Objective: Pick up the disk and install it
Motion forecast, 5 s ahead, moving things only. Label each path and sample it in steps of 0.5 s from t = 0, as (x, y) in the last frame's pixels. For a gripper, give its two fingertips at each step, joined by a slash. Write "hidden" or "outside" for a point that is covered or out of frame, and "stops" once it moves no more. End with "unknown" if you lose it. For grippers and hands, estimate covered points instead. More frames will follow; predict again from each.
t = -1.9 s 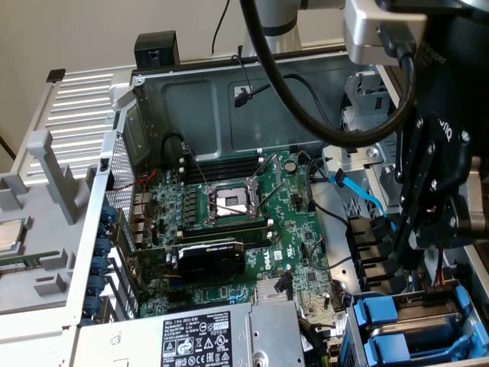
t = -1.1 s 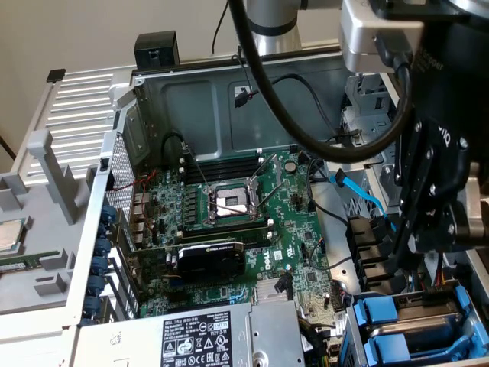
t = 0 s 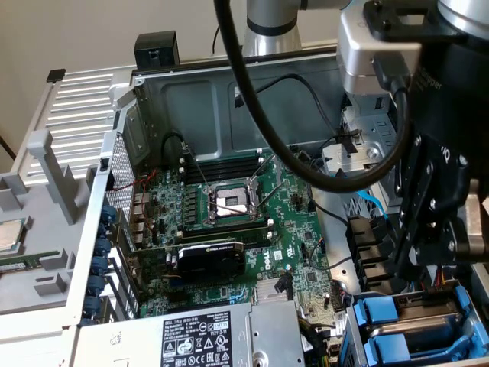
black two-finger gripper: (403, 275)/(407, 281) (404, 278)/(407, 283) (405, 281)/(408, 286) (406, 284)/(409, 289) (407, 283)/(410, 289) (408, 283)/(411, 289) (409, 284)/(412, 290) (410, 288)/(413, 294) (411, 291)/(414, 297) stops

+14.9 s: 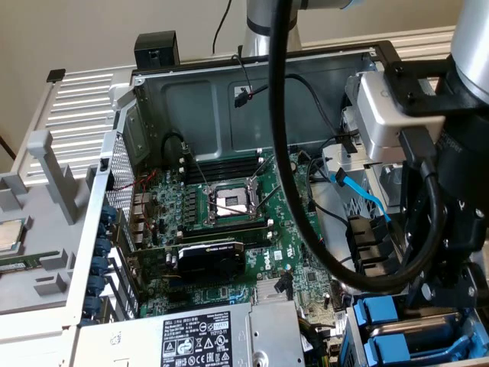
black two-finger gripper: (415, 305)/(418, 310) (417, 301)/(420, 306) (420, 295)/(423, 300) (422, 290)/(425, 295) (422, 290)/(425, 295) (422, 287)/(425, 292) (422, 282)/(426, 287) (422, 278)/(427, 283) stops

